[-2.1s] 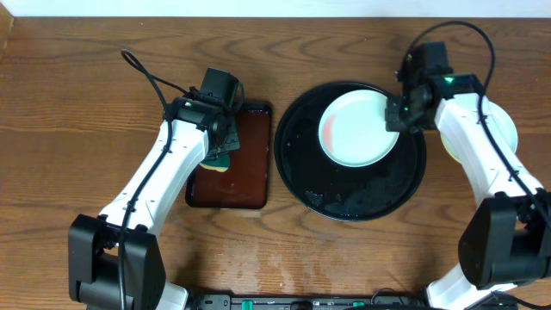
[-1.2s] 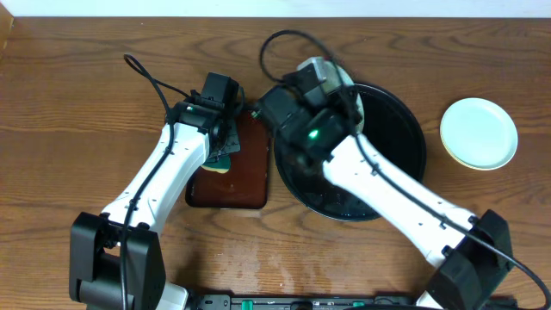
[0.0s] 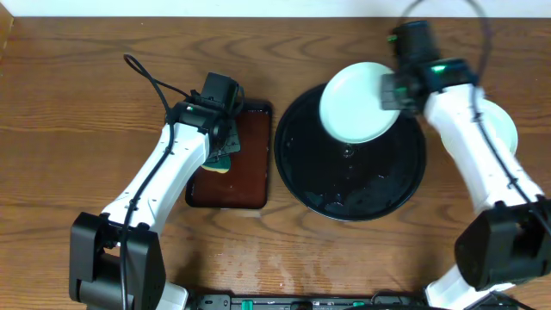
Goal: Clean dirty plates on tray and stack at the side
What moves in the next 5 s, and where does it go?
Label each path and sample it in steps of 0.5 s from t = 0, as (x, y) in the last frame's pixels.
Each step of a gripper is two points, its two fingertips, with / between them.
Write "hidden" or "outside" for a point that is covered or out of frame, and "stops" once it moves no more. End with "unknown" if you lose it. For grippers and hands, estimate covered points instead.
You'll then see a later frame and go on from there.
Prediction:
pale green plate: (361, 102) (463, 104) (492, 119) (481, 132) stops
robot's left gripper: (216, 137)/(218, 137) (216, 137)/(218, 137) (217, 137)/(218, 137) (217, 141)/(219, 140) (217, 145)/(221, 145) (205, 146)/(234, 141) stops
robot's right gripper: (404, 95)/(404, 95) (531, 113)/(531, 113) (522, 146)/(522, 146) (520, 148)/(526, 154) (476, 125)/(491, 135) (408, 112)/(445, 122) (407, 112)/(445, 122) (407, 112)/(445, 122) (408, 112)/(445, 122) (436, 76)/(487, 81) (472, 136)/(548, 131)

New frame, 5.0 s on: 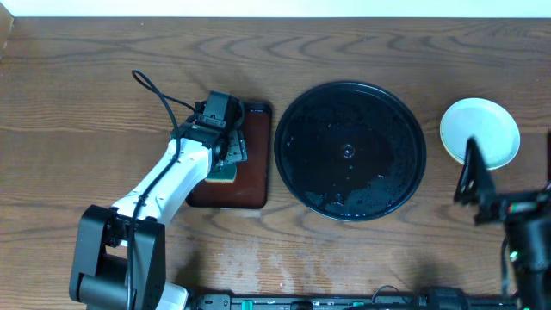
robot's left gripper: (204, 146)/(235, 141) (204, 146)/(235, 141) (204, 146)/(235, 141) (204, 146)/(235, 141) (204, 146)/(235, 141) (204, 146)/(235, 141) (202, 136)/(234, 131) (151, 128)/(192, 120) (106, 205)/(149, 195) (119, 203)/(156, 193) (126, 164)/(162, 167)
robot's right gripper: (472, 136)/(548, 131) (449, 168)/(518, 163) (419, 167)/(474, 163) (396, 181)/(445, 171) stops

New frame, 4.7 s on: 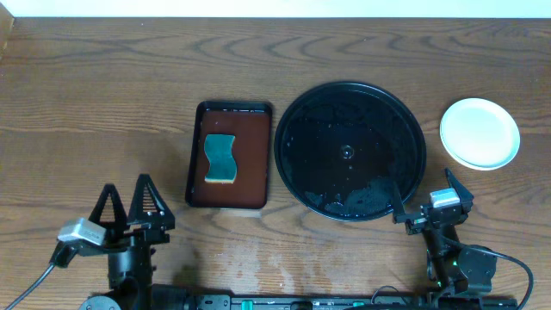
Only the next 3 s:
robot's left gripper: (117, 179)/(153, 175) (136, 163)/(170, 163) (150, 165)/(181, 163) (158, 170)/(194, 169) (166, 171)/(204, 176) stops

